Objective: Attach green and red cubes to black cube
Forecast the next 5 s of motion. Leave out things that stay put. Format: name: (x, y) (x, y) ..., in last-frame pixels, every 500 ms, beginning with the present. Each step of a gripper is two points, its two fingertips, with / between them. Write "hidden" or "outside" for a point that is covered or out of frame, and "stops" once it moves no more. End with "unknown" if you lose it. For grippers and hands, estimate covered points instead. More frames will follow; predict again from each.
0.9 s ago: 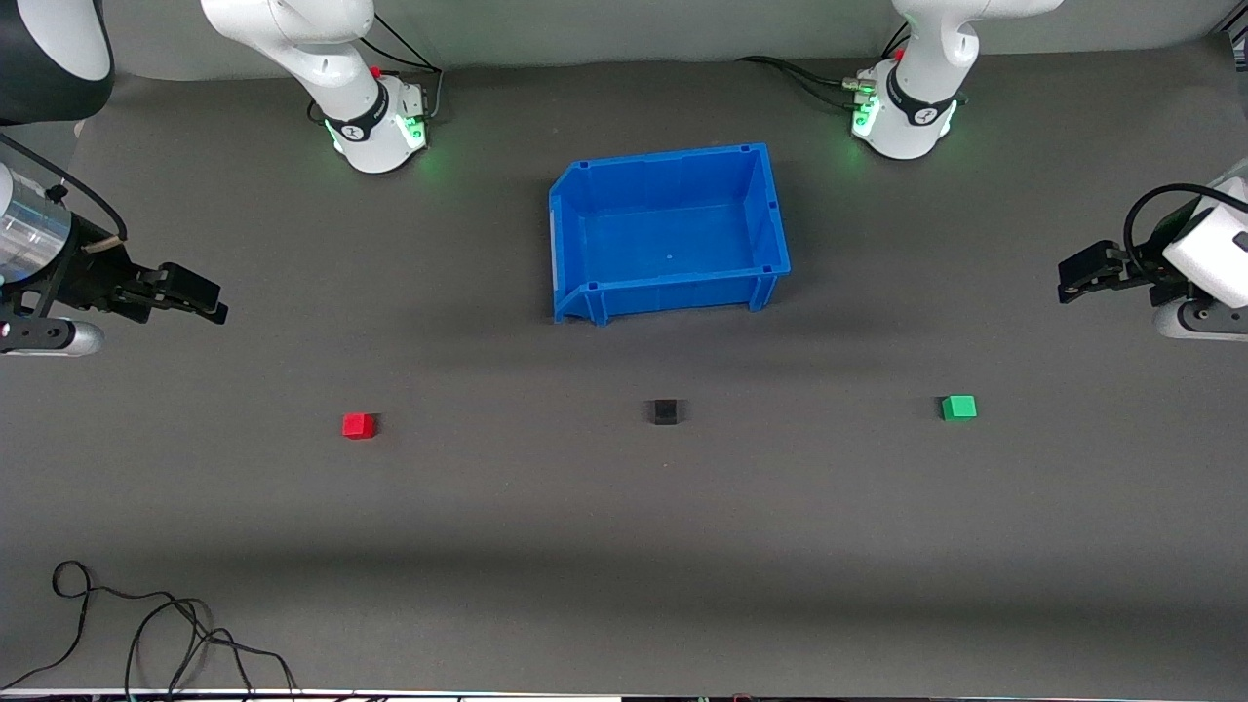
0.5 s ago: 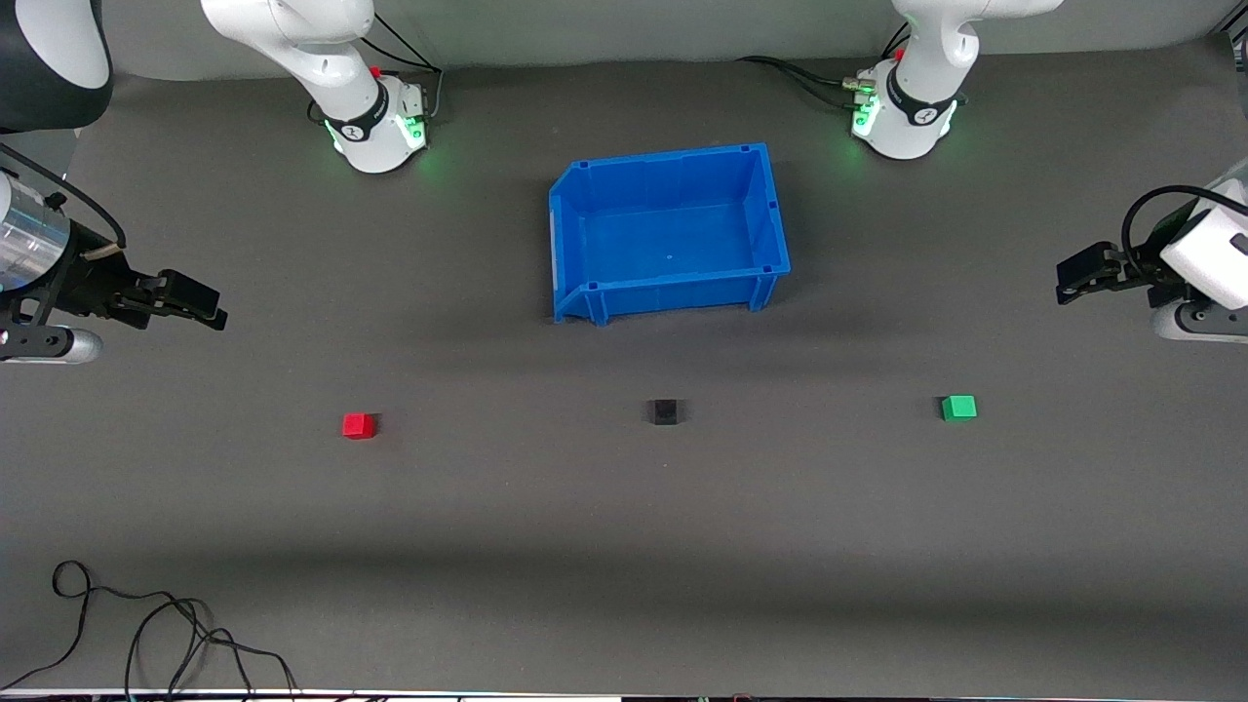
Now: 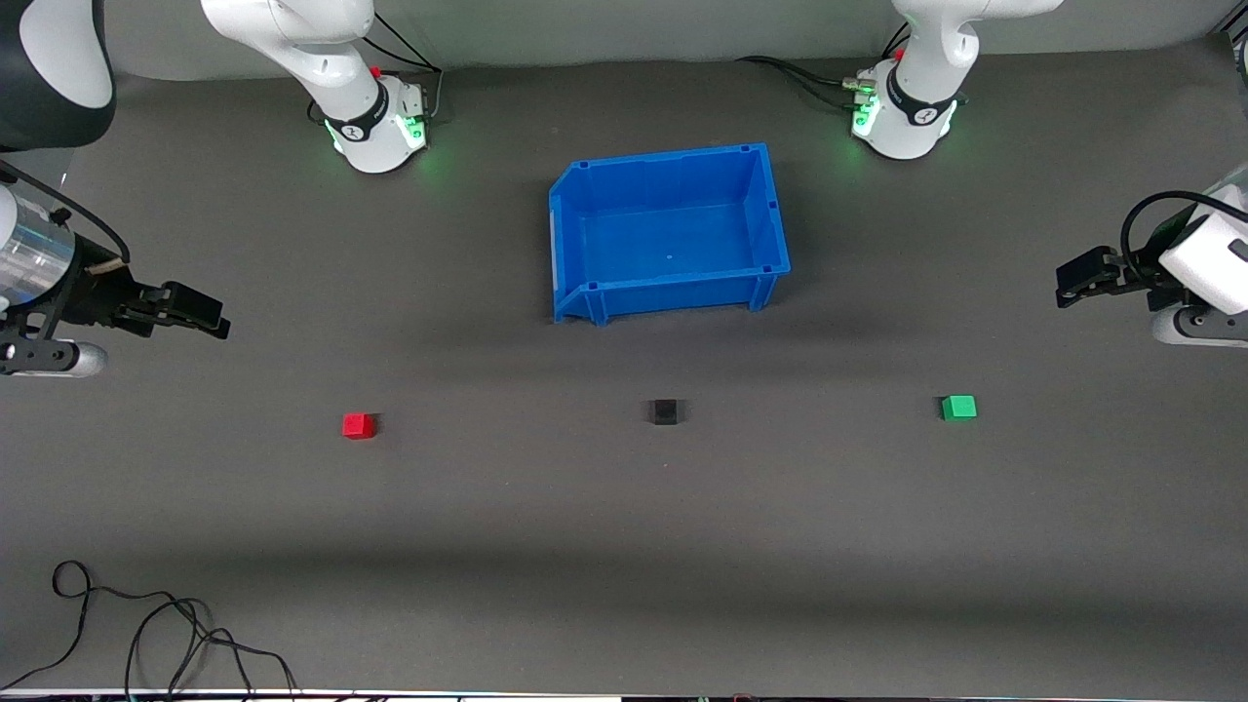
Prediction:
red cube: (359, 425) (359, 425) (359, 425) (359, 425) (359, 425) (359, 425) (360, 425) (365, 423) (372, 423) (462, 423) (547, 423)
robot's left gripper: (1061, 301)/(1145, 304) (1064, 304)/(1147, 303) (1074, 328)/(1127, 287) (1103, 357)/(1109, 296) (1054, 390)/(1038, 330) (1012, 403)/(994, 348) (986, 408)/(972, 358) (976, 417)/(961, 369) (973, 422)/(958, 373) (973, 423)/(957, 375) (960, 413)/(954, 394)
robot's right gripper: (156, 330)/(226, 332) (198, 351)/(260, 362) (240, 383)/(300, 388) (295, 427)/(351, 426) (315, 437)/(367, 436) (348, 434)/(388, 432) (350, 433)/(388, 432) (358, 433)/(379, 432) (359, 434)/(380, 437) (451, 423)/(466, 437) (538, 418)/(548, 437)

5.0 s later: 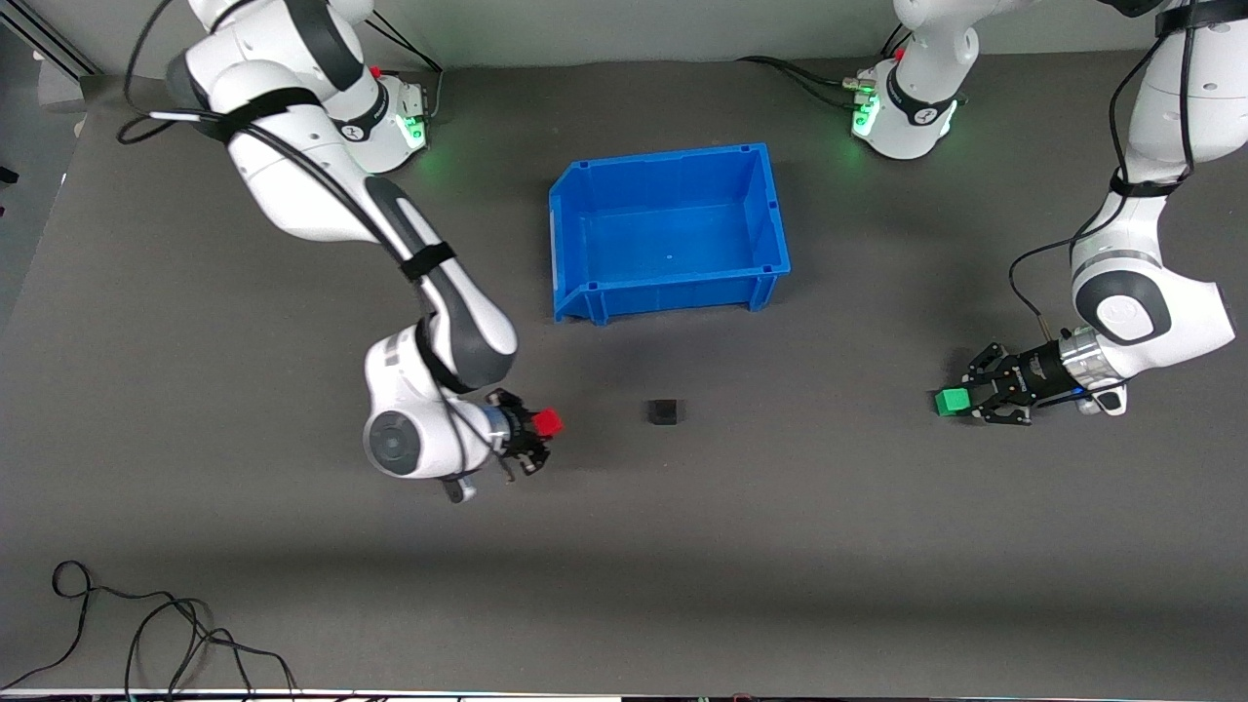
red cube: (546, 423) (596, 418) (611, 422) (633, 416) stops
green cube: (952, 402) (925, 425) (823, 422) (733, 407) (696, 409) (679, 411) stops
robot's left gripper: (960, 413)/(954, 394) (929, 440)/(923, 420) (826, 437)/(823, 417) (733, 419)/(731, 399) (700, 421)/(698, 402) (683, 423)/(680, 404) (691, 438)/(684, 392) (805, 465)/(807, 411) (968, 417)/(991, 368) (1037, 363)/(1091, 329) (1043, 328)/(1119, 321)
robot's right gripper: (537, 418)/(547, 437) (590, 410)/(597, 430) (602, 417)/(607, 438) (627, 408)/(632, 429) (628, 409)/(633, 429) (628, 410)/(633, 430) (625, 402)/(633, 438) (574, 422)/(588, 475) (418, 413)/(452, 458) (314, 410)/(367, 427) (202, 371)/(269, 375)

